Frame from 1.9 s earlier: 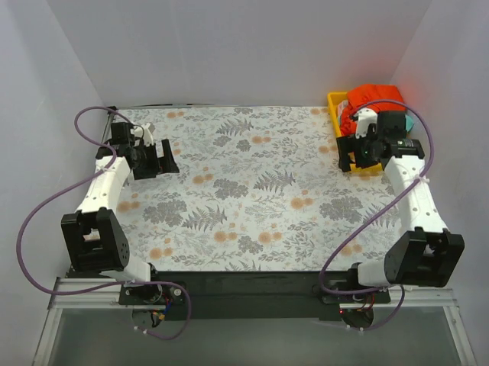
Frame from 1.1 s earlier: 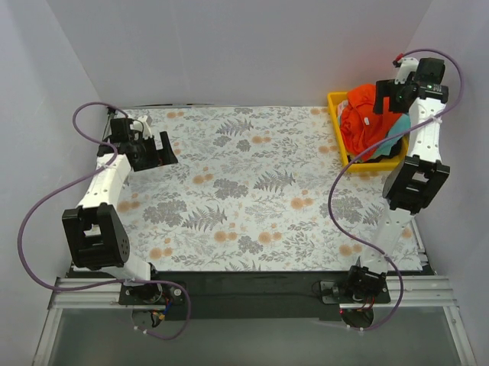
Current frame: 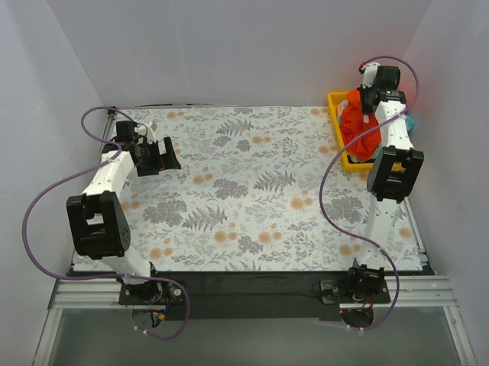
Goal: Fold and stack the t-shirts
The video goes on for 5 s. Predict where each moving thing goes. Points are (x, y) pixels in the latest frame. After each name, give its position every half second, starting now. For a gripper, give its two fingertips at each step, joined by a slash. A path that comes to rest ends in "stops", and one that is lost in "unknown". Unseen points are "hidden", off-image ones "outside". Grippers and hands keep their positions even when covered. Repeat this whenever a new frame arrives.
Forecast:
orange t-shirt: (368, 122) (372, 112) (337, 102) (247, 128) (232, 182) (233, 184) (234, 186) (235, 200) stops
robot's left gripper: (158, 173)/(181, 167) (159, 173)/(181, 167) (160, 163)/(181, 156) (153, 142)/(172, 135) (151, 165)/(171, 162) (160, 183)/(170, 179) (169, 181)/(174, 177) (162, 197)/(173, 192) (163, 181)/(172, 173) stops
robot's right gripper: (367, 108)/(367, 108) (390, 68)/(390, 68) (341, 45)/(341, 45) (282, 52)/(282, 52) (321, 174)/(342, 162) (255, 182)/(258, 175) (260, 193)/(263, 187) (264, 209)/(269, 198) (210, 221)/(211, 214) (216, 223)/(218, 214) (219, 223)/(221, 214)

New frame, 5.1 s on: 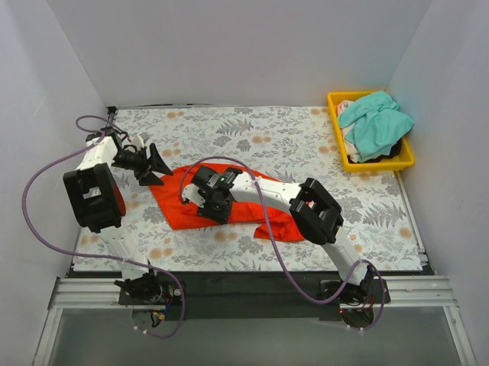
orange t-shirt: (235, 200) (235, 200) (234, 200) (235, 198) (236, 196) (237, 195) (238, 193) (247, 167) (237, 117) (160, 164) (127, 194)
robot's left gripper: (164, 183)/(173, 174) (164, 183)/(173, 174) (153, 179)/(165, 172) (140, 184)/(153, 181) (144, 187)/(155, 186) (146, 183)/(156, 183) (154, 185)/(156, 185) (149, 137)/(150, 137) (109, 87)/(111, 87) (64, 93)/(68, 93) (128, 141)/(130, 141)
robot's right gripper: (221, 223)/(223, 214) (223, 218)/(223, 218) (229, 188)/(229, 188) (258, 158)/(258, 158) (265, 147)/(265, 147) (268, 146)/(268, 146) (273, 142)/(273, 142) (296, 103)/(296, 103) (352, 52)/(352, 52) (457, 48)/(457, 48) (283, 156)/(296, 138)

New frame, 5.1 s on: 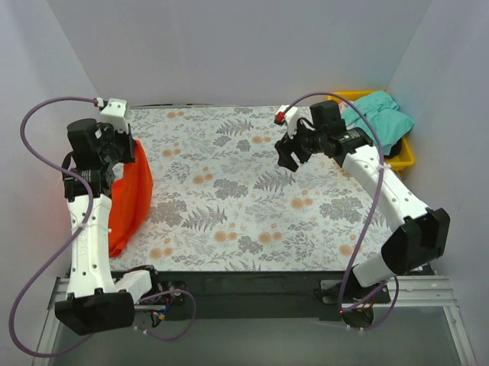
orange t-shirt: (122, 198) (177, 145) (204, 179) (209, 186) (209, 186) (209, 186) (210, 185) (226, 154) (266, 104) (251, 161) (244, 211)
robot's left gripper: (134, 141)/(136, 141) (145, 56)/(147, 58) (145, 184)/(147, 184) (148, 202)/(150, 202) (150, 199)/(152, 199) (151, 199)/(153, 199) (151, 196)/(152, 196) (149, 127)/(151, 127) (122, 100)/(125, 100) (91, 96)/(94, 97) (153, 156)/(155, 156)
robot's right gripper: (279, 162)/(290, 146) (288, 159)/(300, 141) (282, 168)/(292, 153) (251, 140)/(258, 130) (245, 153)/(252, 145) (242, 155)/(245, 152) (246, 145)/(246, 145) (273, 89)/(273, 89) (342, 40)/(342, 40) (391, 56)/(391, 56) (309, 125)/(309, 125)

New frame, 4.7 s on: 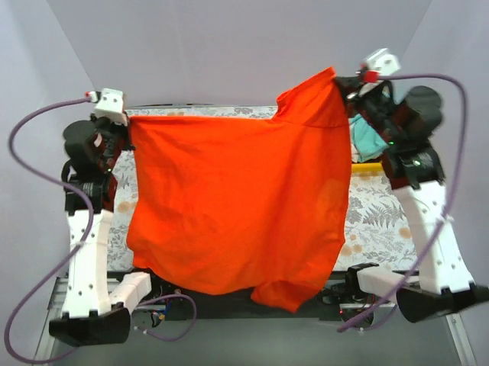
orange t-shirt: (243, 197) (245, 223) (246, 214) (247, 213) (247, 217) (247, 226) (246, 229) stops
robot's left gripper: (129, 119)/(131, 120) (164, 167)/(166, 168) (167, 161)/(168, 161) (163, 156)/(164, 157) (160, 175)/(162, 176) (159, 183)/(161, 184) (159, 184)/(161, 185) (159, 191)/(162, 193) (157, 190)/(165, 198) (161, 175)/(173, 183) (166, 181)/(177, 186)
robot's right gripper: (336, 76)/(336, 76) (301, 137)/(301, 137) (296, 121)/(296, 121) (302, 121)/(302, 121) (306, 152)/(306, 152) (306, 172)/(306, 172) (309, 187)/(309, 187) (309, 199)/(309, 199) (305, 212)/(309, 207) (305, 174)/(306, 172) (297, 199)/(297, 199)

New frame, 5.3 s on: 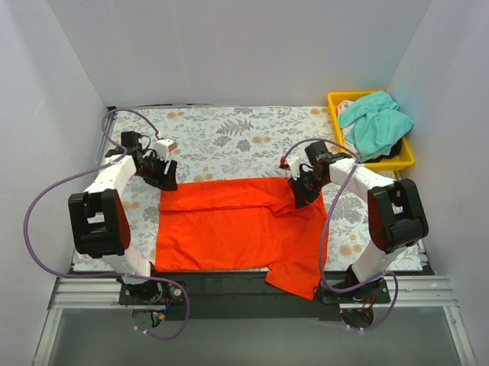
orange t-shirt: (246, 230) (246, 230) (246, 230) (246, 230) (246, 230) (243, 220) (236, 191) (235, 183) stops
robot's left gripper: (166, 183)/(177, 188) (166, 183)/(177, 189) (167, 187)/(178, 191) (168, 188)/(179, 192) (171, 192)/(181, 194) (169, 193)/(179, 192) (164, 158)/(174, 156) (158, 156)/(171, 157) (162, 200)/(174, 201) (159, 198)/(172, 199) (156, 201)/(165, 206)
robot's right gripper: (297, 207)/(297, 206) (285, 224)/(286, 224) (292, 189)/(292, 189) (290, 226)/(291, 226) (305, 184)/(308, 181) (309, 186)/(312, 184) (300, 150)/(306, 145) (294, 164)/(303, 146) (299, 236)/(302, 222) (293, 234)/(296, 222) (296, 229)/(296, 229)

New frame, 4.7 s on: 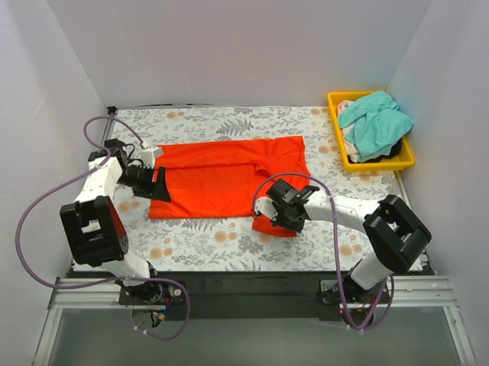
orange t-shirt: (235, 183) (236, 185) (236, 185) (236, 185) (236, 185) (236, 186) (236, 188) (234, 182) (235, 175) (235, 173) (235, 171)
robot's left gripper: (159, 198)/(171, 200) (156, 210)/(162, 218) (158, 217)/(161, 226) (159, 218)/(161, 223) (157, 211)/(160, 219) (158, 213)/(161, 222) (160, 218)/(160, 220) (160, 206)/(161, 208) (163, 188)/(163, 189) (165, 179)/(165, 181) (164, 180)/(165, 181)
robot's right gripper: (294, 227)/(294, 227) (297, 231)/(297, 231) (297, 230)/(297, 230) (296, 230)/(296, 230) (297, 230)/(297, 230) (298, 230)/(298, 230) (296, 231)/(296, 231) (298, 205)/(298, 205) (297, 178)/(297, 178) (296, 162)/(296, 162) (295, 156)/(295, 156)

